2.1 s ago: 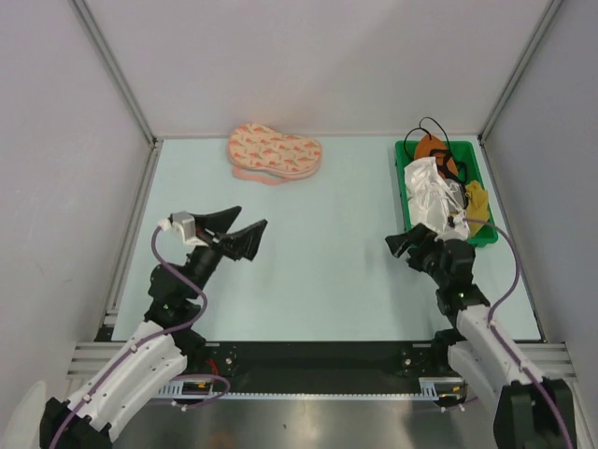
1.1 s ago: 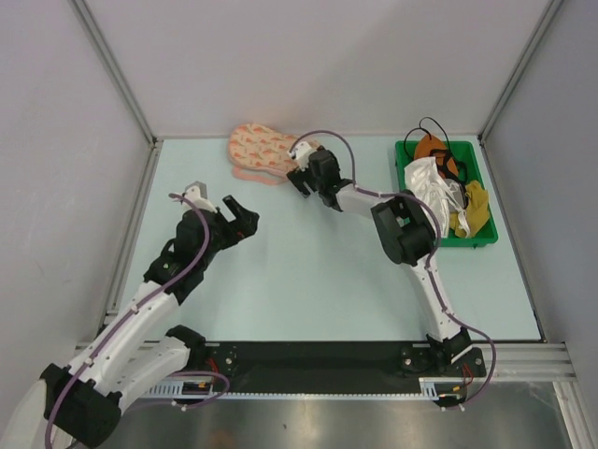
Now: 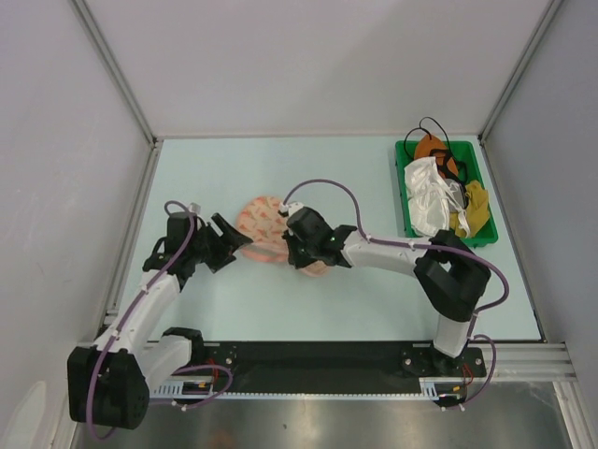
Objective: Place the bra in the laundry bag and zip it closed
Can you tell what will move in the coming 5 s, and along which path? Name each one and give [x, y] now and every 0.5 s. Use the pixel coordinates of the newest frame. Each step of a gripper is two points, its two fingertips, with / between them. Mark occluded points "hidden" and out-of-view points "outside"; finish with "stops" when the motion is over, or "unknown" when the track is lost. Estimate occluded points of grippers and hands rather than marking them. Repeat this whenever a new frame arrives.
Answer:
pink patterned mesh laundry bag: [280, 236] [285, 250] [281, 253] [280, 255] [284, 254] [304, 239] [316, 241] [311, 239] [284, 235] [260, 231] [260, 231]
robot's left gripper: [235, 257]/[250, 241] [239, 261]/[252, 247] [247, 252]/[250, 248] [253, 235]/[253, 235] [257, 228]/[265, 222] [259, 248]/[276, 237] [255, 269]/[275, 252] [243, 247]/[250, 239] [206, 233]/[206, 233] [169, 205]/[188, 190] [193, 198]/[214, 185]
robot's right gripper: [291, 261]/[291, 261] [284, 279]/[284, 279] [279, 280]/[279, 280] [270, 284]/[284, 277] [285, 256]/[285, 256] [360, 210]/[372, 210] [430, 165]/[462, 174] [476, 189]/[494, 206] [452, 178]/[469, 193] [426, 134]/[445, 144] [412, 124]/[430, 127]

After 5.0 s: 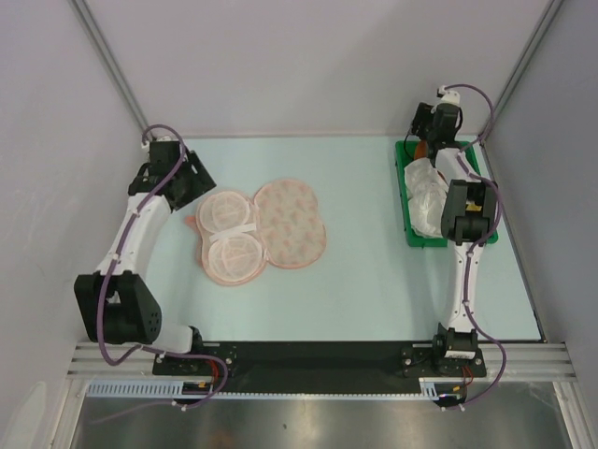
orange bra with black straps: [433, 153] [430, 139] [420, 111] [396, 225] [379, 251] [361, 273] [356, 278] [354, 274] [370, 264] [384, 259] [393, 257]
robot's left gripper: [191, 199]/[212, 186] [194, 196]/[216, 184] [213, 214]/[233, 204] [237, 224]/[252, 218] [289, 253]/[305, 256] [290, 252]/[307, 255] [321, 258]/[342, 262] [350, 230]/[368, 245] [360, 259]/[381, 280] [369, 243]/[401, 259] [381, 253]/[413, 271]
robot's right gripper: [413, 123]/[431, 127] [425, 111]/[425, 111] [439, 21]/[439, 21] [409, 136]/[409, 136] [371, 206]/[371, 206] [372, 218]/[372, 218] [380, 237]/[380, 237] [378, 232]/[378, 233] [386, 218]/[386, 218] [391, 216]/[391, 216] [396, 211]/[396, 211]

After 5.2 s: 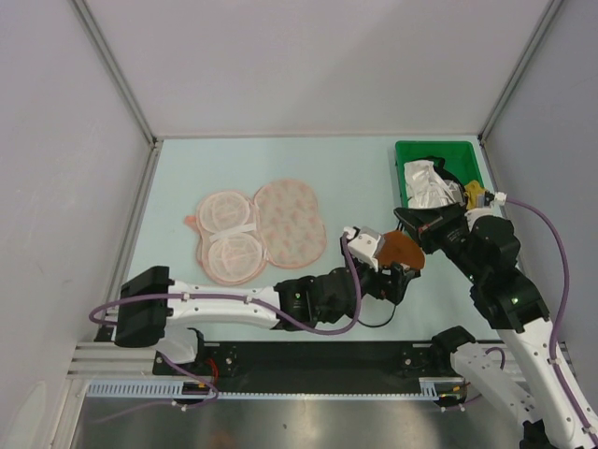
orange bra with black straps: [397, 256] [390, 261] [373, 273] [352, 259] [326, 244] [305, 245] [287, 242] [286, 263] [300, 296] [327, 320] [329, 321]
robot's left gripper: [379, 252]/[412, 270] [384, 247]/[422, 261] [354, 234]/[377, 265] [367, 249]/[368, 251] [311, 225]/[311, 225] [298, 232]/[298, 232] [277, 237]/[277, 237] [270, 236]/[271, 236] [295, 247]/[296, 247] [320, 246]/[349, 259] [299, 246]/[329, 258]
robot's right gripper: [397, 209]/[397, 209] [400, 207]/[400, 207] [379, 220]/[379, 220] [378, 219]/[379, 221] [365, 248]/[378, 245] [299, 325]/[314, 296] [277, 295]/[300, 272] [277, 286]/[277, 286] [302, 324]/[302, 324] [337, 339]/[338, 339] [344, 339]/[351, 341]

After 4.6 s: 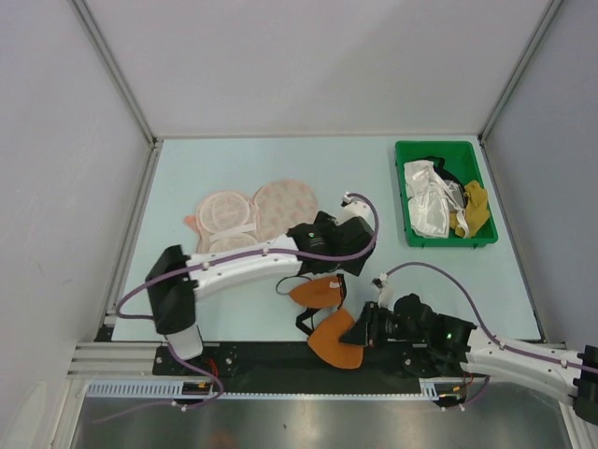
orange bra with black straps: [327, 320] [330, 321] [330, 321] [330, 321] [336, 299] [339, 271] [305, 274] [289, 280] [280, 266] [274, 223] [267, 192]
robot's left gripper: [322, 244]/[353, 258] [298, 260]/[327, 271] [320, 250]/[346, 266] [309, 274]/[332, 289] [320, 289]/[322, 289] [323, 243]/[323, 243] [280, 254]/[280, 254] [250, 267]/[250, 267] [252, 247]/[252, 247] [257, 197]/[257, 197] [242, 170]/[242, 170]
robot's right gripper: [340, 341]/[343, 341] [345, 341]/[355, 342] [348, 338]/[354, 339] [350, 339]/[355, 340] [356, 338]/[356, 338] [366, 286]/[366, 286] [315, 295]/[332, 288] [316, 290]/[336, 287] [318, 291]/[337, 291] [322, 288]/[340, 288] [330, 290]/[349, 291]

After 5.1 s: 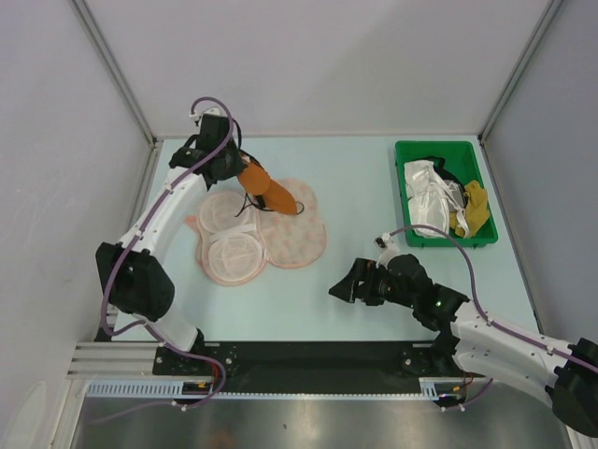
orange bra with black straps: [265, 188] [245, 190] [243, 226] [242, 235] [242, 235] [238, 232] [235, 232] [235, 232] [237, 232] [239, 231] [236, 238]
robot's left gripper: [238, 168]/[238, 168] [214, 184]/[214, 184] [211, 258]/[226, 243] [220, 225]/[246, 215] [229, 202]/[247, 198] [234, 206]/[237, 205] [227, 203]/[227, 203] [227, 202]/[227, 202] [225, 205]/[225, 205] [215, 212]/[215, 212] [212, 223]/[214, 223]
robot's right gripper: [330, 291]/[350, 292] [331, 294]/[350, 295] [324, 297]/[344, 299] [315, 294]/[334, 297] [317, 292]/[336, 293] [275, 275]/[292, 275] [242, 256]/[253, 257] [240, 262]/[247, 262] [256, 251]/[256, 251] [258, 242]/[258, 242] [257, 252]/[258, 252]

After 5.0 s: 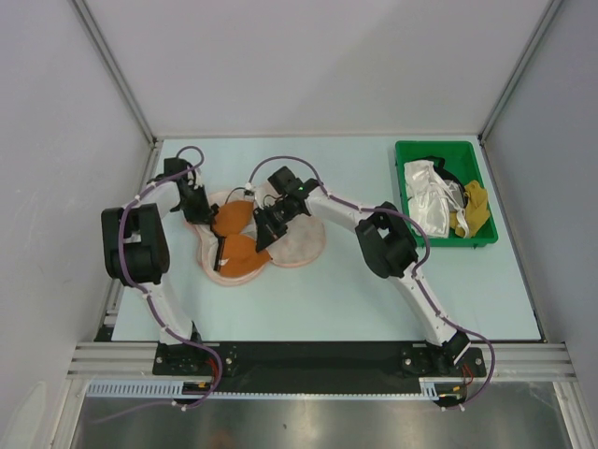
robot's left gripper: [213, 223]/[214, 223] [198, 218]/[214, 212] [192, 218]/[217, 206] [210, 242]/[228, 229] [208, 245]/[225, 233] [211, 248]/[224, 238] [213, 254]/[224, 245] [218, 260]/[227, 251] [219, 259]/[235, 246] [194, 245]/[215, 232] [193, 243]/[215, 231]
robot's right gripper: [257, 252]/[258, 252] [252, 248]/[253, 247] [260, 240]/[272, 236] [257, 258]/[273, 256] [254, 255]/[262, 255] [254, 254]/[269, 255] [252, 255]/[266, 256] [247, 238]/[259, 240] [251, 245]/[269, 246] [256, 244]/[266, 245] [254, 239]/[256, 239]

